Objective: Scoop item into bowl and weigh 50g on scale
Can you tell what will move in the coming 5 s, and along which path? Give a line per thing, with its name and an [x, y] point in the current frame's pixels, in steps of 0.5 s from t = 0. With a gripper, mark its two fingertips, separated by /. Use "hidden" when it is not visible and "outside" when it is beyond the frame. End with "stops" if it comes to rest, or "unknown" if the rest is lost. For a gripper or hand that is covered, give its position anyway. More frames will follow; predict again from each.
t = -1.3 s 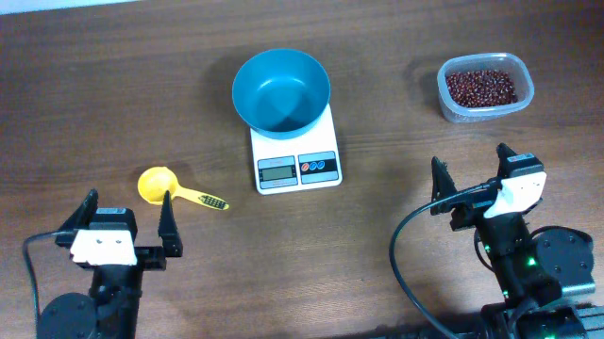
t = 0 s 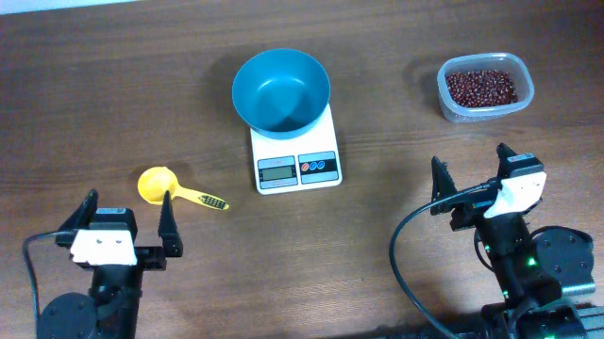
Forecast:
yellow measuring scoop: [176, 189] [176, 189] [176, 189] [176, 189] [176, 189] [176, 189] [176, 189] [176, 189] [176, 189] [159, 177] [151, 174]
left gripper: [93, 190]/[167, 191] [93, 190]/[167, 191] [93, 190]/[167, 191] [94, 190]/[168, 191] [106, 175]/[178, 180] [121, 148]/[175, 157] [126, 143]/[158, 158] [132, 142]/[160, 169] [145, 167]/[162, 178] [132, 171]/[143, 180] [122, 176]/[130, 186]
right gripper: [435, 157]/[501, 144] [435, 157]/[501, 144] [435, 157]/[501, 144] [435, 157]/[501, 144] [435, 157]/[501, 144] [435, 157]/[501, 144] [435, 157]/[501, 144] [435, 157]/[501, 144] [435, 157]/[501, 144] [435, 157]/[501, 144] [427, 162]/[487, 148]

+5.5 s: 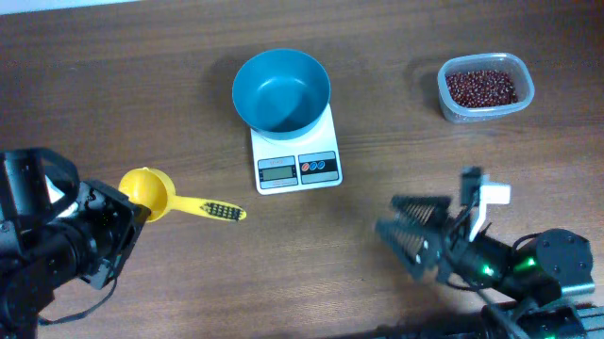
yellow measuring scoop: [172, 198] [211, 192] [231, 190] [231, 190] [248, 195] [257, 199] [259, 200] [259, 202] [282, 219] [314, 256] [365, 262]
left gripper: [142, 204]/[149, 212] [183, 201]/[189, 209] [200, 199]/[206, 206] [200, 199]/[206, 206] [216, 201]/[222, 210] [224, 204]/[230, 213] [226, 204]/[231, 214] [225, 204]/[230, 214] [233, 201]/[211, 245] [239, 204]/[197, 270] [240, 207]/[196, 273]
right gripper: [377, 225]/[394, 201] [374, 242]/[378, 228] [366, 198]/[370, 191] [267, 200]/[273, 194] [263, 200]/[267, 195] [263, 204]/[265, 199] [263, 208]/[266, 204] [265, 212]/[267, 207] [290, 227]/[293, 222] [330, 264]/[332, 259] [382, 274]/[386, 268]

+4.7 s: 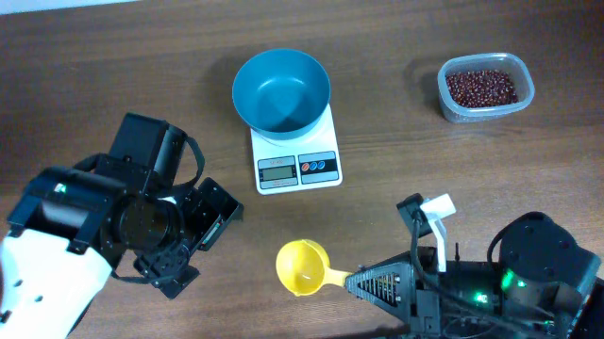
yellow measuring scoop: [325, 274] [391, 253] [458, 233] [507, 217] [530, 208] [546, 200] [548, 199] [548, 199] [547, 200] [539, 165] [529, 123]
left gripper: [240, 207]/[196, 273] [240, 208]/[196, 273] [240, 208]/[196, 273] [237, 201]/[202, 253] [228, 183]/[218, 203] [302, 171]/[304, 177] [319, 166]/[322, 170] [319, 166]/[323, 170] [320, 167]/[323, 170] [282, 151]/[285, 169] [236, 132]/[236, 166]
right gripper: [345, 283]/[348, 278] [407, 268]/[411, 261] [469, 252]/[474, 245] [514, 238]/[520, 232] [534, 229]/[540, 223] [546, 221]/[553, 215] [548, 219]/[555, 214] [548, 220]/[554, 214] [547, 220]/[553, 215] [538, 183]/[544, 178] [527, 136]/[533, 133]

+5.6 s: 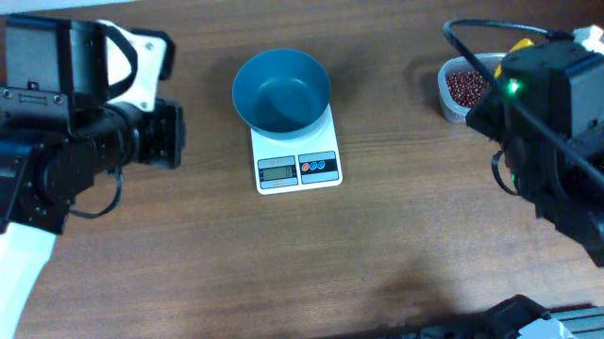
yellow measuring scoop: [517, 72] [507, 75] [502, 75] [502, 76] [489, 88] [476, 92] [493, 73] [508, 75] [497, 76] [487, 82] [486, 90]
left gripper: [179, 109]/[177, 164] [197, 153]/[232, 189] [202, 162]/[244, 194] stops
right gripper: [514, 80]/[520, 78] [503, 83]/[509, 81] [498, 84]/[503, 82] [497, 84]/[503, 82] [488, 96]/[494, 93] [478, 98]/[483, 95] [493, 76]/[498, 73] [509, 76]/[514, 73] [498, 77]/[502, 74] [486, 85]/[491, 82] [480, 100]/[483, 95]

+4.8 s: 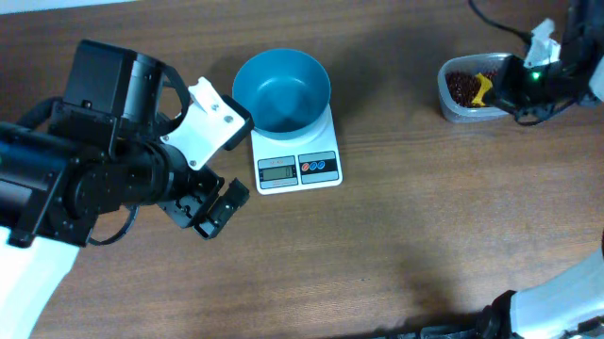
yellow measuring scoop: [488, 89] [483, 91] [485, 91] [510, 93] [523, 80] [522, 71] [463, 58] [384, 51] [325, 49] [313, 46] [313, 50]
portion of red beans: [474, 88] [470, 87] [471, 86] [497, 87] [510, 71] [508, 61] [449, 50] [370, 45] [311, 45] [299, 42] [300, 46]
right gripper: [484, 99]/[487, 94] [475, 102]/[478, 97] [482, 101]/[485, 96] [511, 105]/[513, 100] [527, 96]/[529, 90] [526, 90]/[529, 83] [472, 76]/[475, 70] [398, 66]/[400, 61] [343, 66]/[344, 60] [330, 66]/[333, 61] [331, 70]/[334, 65]

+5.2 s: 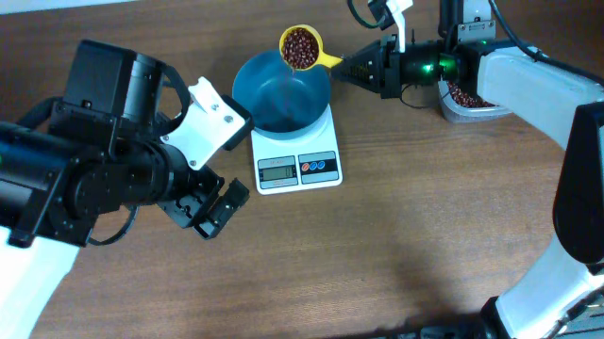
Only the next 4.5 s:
yellow measuring scoop: [313, 53] [314, 56] [315, 59] [314, 63] [310, 66] [309, 67] [310, 68] [311, 66] [312, 63] [307, 74]
portion of red beans: [300, 49] [299, 61] [297, 73] [295, 79] [291, 88] [288, 95] [287, 100] [286, 104] [285, 106] [284, 110]
right gripper: [331, 73]/[334, 67] [332, 76]/[335, 70] [332, 79]/[335, 73] [330, 82]/[333, 76] [326, 83]/[329, 78] [324, 84]/[327, 78] [324, 84]/[327, 78] [324, 83]/[327, 77] [326, 81]/[328, 75] [321, 89]/[324, 84]

